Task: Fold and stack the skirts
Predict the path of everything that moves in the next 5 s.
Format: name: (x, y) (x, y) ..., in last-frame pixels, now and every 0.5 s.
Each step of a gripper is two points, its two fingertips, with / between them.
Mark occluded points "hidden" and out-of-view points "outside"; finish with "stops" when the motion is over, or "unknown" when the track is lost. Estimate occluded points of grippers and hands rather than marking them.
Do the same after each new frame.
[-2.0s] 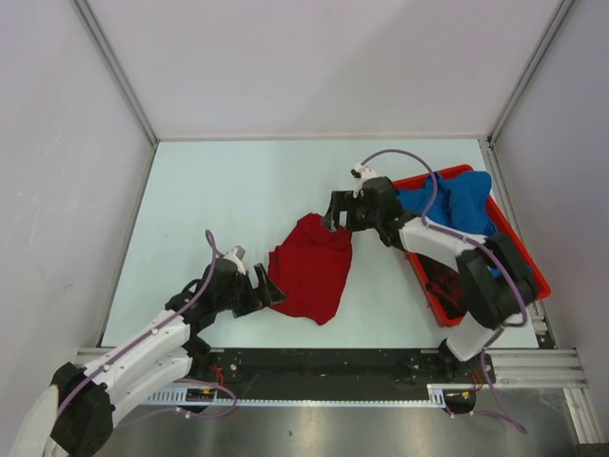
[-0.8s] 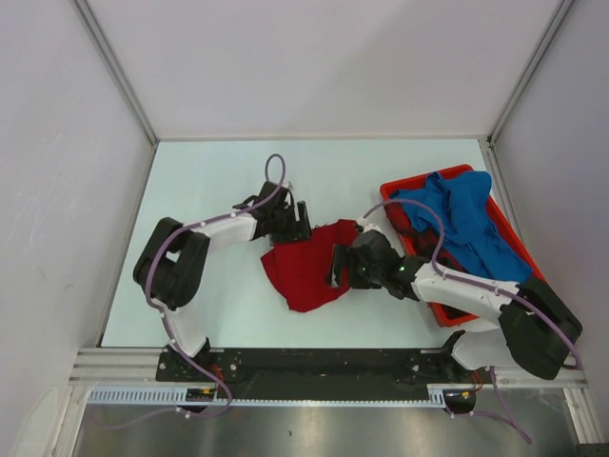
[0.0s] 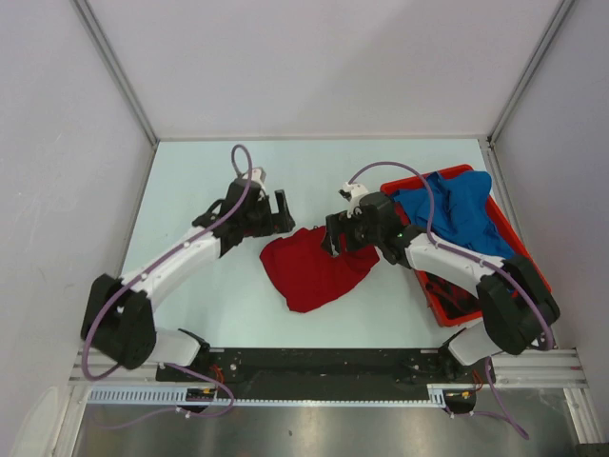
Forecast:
red skirt: (317, 265) (317, 260) (317, 256) (318, 256) (319, 256) (321, 255) (326, 251) (330, 246) (294, 218) (229, 193) (202, 182)
robot's left gripper: (264, 227)/(293, 223) (286, 259)/(289, 258) (298, 237)/(298, 237) (297, 246)/(297, 246) (280, 238)/(305, 235) (270, 268)/(298, 263) (286, 269)/(309, 264) (294, 252)/(305, 253) (264, 217)/(271, 219) (186, 189)/(194, 191) (142, 169)/(171, 171)
robot's right gripper: (322, 245)/(345, 236) (328, 252)/(330, 251) (341, 239)/(341, 239) (340, 245)/(342, 244) (338, 233)/(362, 228) (346, 223)/(377, 217) (363, 241)/(394, 236) (371, 247)/(403, 242) (378, 246)/(410, 243) (381, 243)/(413, 240) (381, 241)/(414, 238)

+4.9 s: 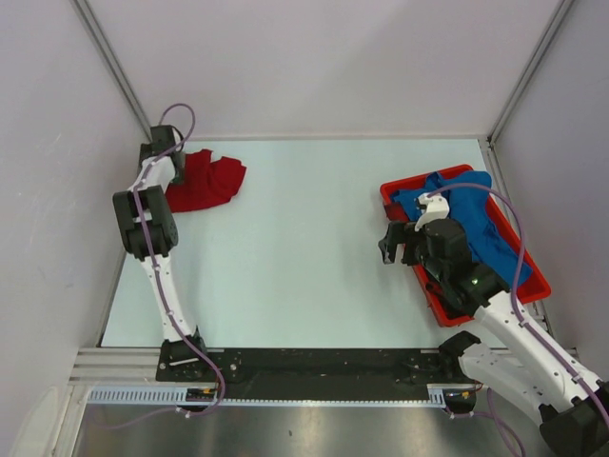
blue pleated skirt: (464, 220) (464, 220) (464, 220) (464, 220) (464, 220) (464, 221) (462, 224) (464, 198) (397, 188) (326, 215) (323, 239)
robot's left gripper: (145, 178)/(171, 181) (154, 168)/(185, 166) (200, 174)/(224, 164) (221, 186)/(242, 176) (214, 177)/(238, 165) (232, 230)/(261, 221) (220, 232)/(250, 221) (211, 234)/(242, 221) (211, 235)/(241, 223) (209, 237)/(239, 224) (206, 244)/(236, 229)
robot's right gripper: (381, 242)/(413, 238) (382, 240)/(414, 237) (379, 243)/(411, 239) (380, 243)/(412, 240) (392, 235)/(426, 236) (441, 205)/(471, 221) (456, 208)/(465, 212) (491, 170)/(493, 171) (408, 124)/(410, 123) (318, 220)/(330, 206) (346, 222)/(377, 211)

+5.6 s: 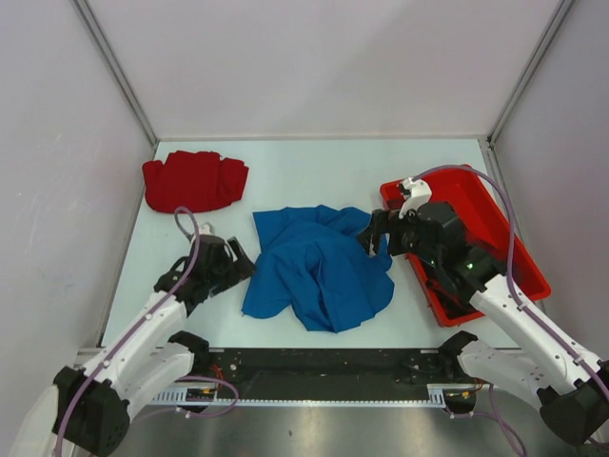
blue pleated skirt: (319, 266) (319, 266) (319, 264) (317, 253) (283, 214) (285, 234) (286, 246) (281, 246) (278, 245) stops
robot's left gripper: (230, 281)/(254, 267) (241, 315)/(257, 304) (252, 307)/(252, 307) (235, 180)/(235, 180) (319, 158)/(319, 158) (287, 280)/(287, 280) (255, 280)/(255, 280) (242, 276)/(242, 276) (240, 273)/(240, 273) (235, 272)/(235, 272) (225, 263)/(225, 263)
robot's right gripper: (357, 236)/(387, 229) (353, 239)/(382, 232) (356, 240)/(386, 232) (369, 238)/(400, 231) (394, 233)/(427, 231) (366, 248)/(397, 244) (342, 280)/(369, 268) (344, 272)/(371, 263) (339, 271)/(366, 263) (340, 263)/(365, 259) (351, 242)/(351, 242)

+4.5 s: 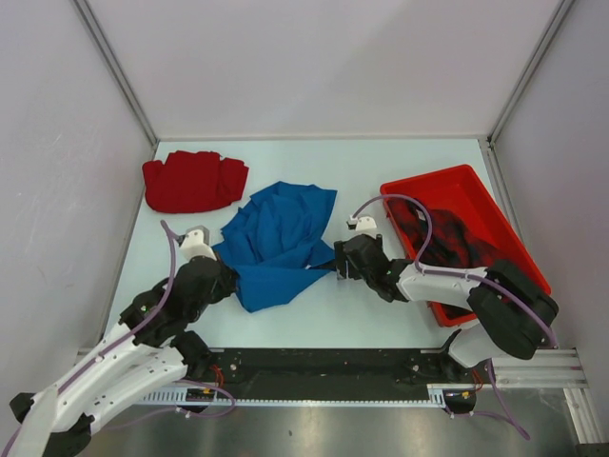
blue pleated skirt: (277, 245) (276, 241) (300, 243) (309, 208) (289, 133) (303, 182) (310, 236) (310, 236) (310, 237) (308, 237) (305, 237)
robot's left gripper: (235, 272)/(235, 272) (225, 263)/(225, 263) (202, 201)/(202, 201) (211, 148)/(211, 148) (202, 83)/(202, 83) (218, 283)/(246, 268) (231, 282)/(259, 266) (248, 306)/(271, 296) (261, 310)/(270, 307) (254, 304)/(254, 304) (249, 296)/(249, 296)
robot's right gripper: (340, 263)/(365, 259) (351, 242)/(351, 242) (378, 185)/(378, 185) (386, 164)/(386, 164) (371, 113)/(371, 113) (371, 274)/(392, 269) (358, 277)/(390, 272) (354, 277)/(386, 276) (359, 279)/(389, 280) (359, 279)/(385, 278) (360, 287)/(365, 287)

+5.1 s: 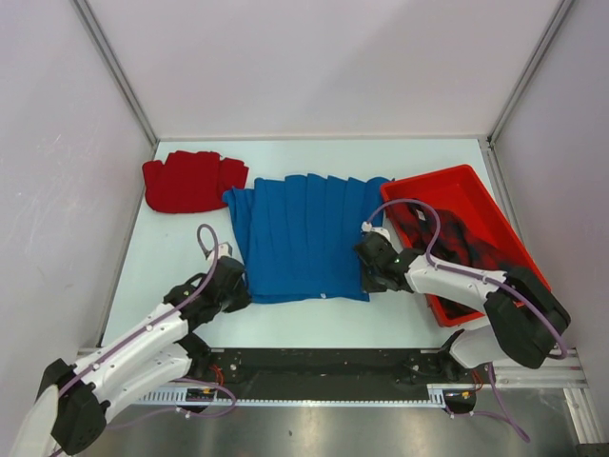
blue pleated skirt: (304, 237) (312, 238) (322, 236) (292, 172) (284, 178) (288, 209) (293, 240) (295, 245) (300, 256) (303, 262) (303, 262)
robot's left gripper: (249, 297)/(249, 297) (260, 305)/(260, 305) (242, 218)/(242, 218) (217, 124)/(217, 124) (204, 180)/(204, 180) (215, 290)/(244, 274) (217, 294)/(245, 278) (239, 289)/(240, 289) (257, 318)/(257, 318) (235, 322)/(266, 309) (202, 282)/(225, 258)
robot's right gripper: (365, 287)/(366, 287) (373, 280)/(373, 280) (370, 213)/(370, 213) (364, 134)/(365, 134) (357, 178)/(358, 178) (362, 270)/(390, 269) (346, 278)/(376, 278) (355, 286)/(359, 286) (375, 290)/(375, 290) (354, 288)/(384, 283) (273, 322)/(295, 296)

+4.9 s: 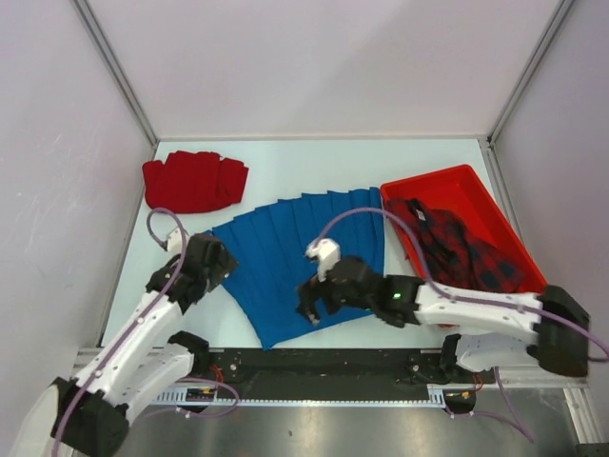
blue pleated skirt: (303, 262) (303, 262) (301, 263) (292, 269) (291, 276) (302, 270) (308, 260) (317, 264) stops
robot's left gripper: (206, 285)/(231, 263) (205, 276)/(223, 259) (213, 260)/(214, 258) (196, 264)/(196, 264) (199, 245)/(199, 245) (253, 214)/(253, 214) (302, 195)/(302, 195) (338, 201)/(338, 201) (350, 209)/(350, 209) (345, 208)/(373, 208) (307, 193)/(337, 192)
robot's right gripper: (297, 308)/(321, 286) (252, 340)/(268, 317) (259, 343)/(267, 331) (251, 352)/(252, 350) (248, 339)/(249, 338) (289, 316)/(290, 315) (329, 298)/(330, 298) (348, 304)/(349, 303) (359, 308)/(360, 307) (355, 310)/(377, 307) (299, 313)/(319, 302)

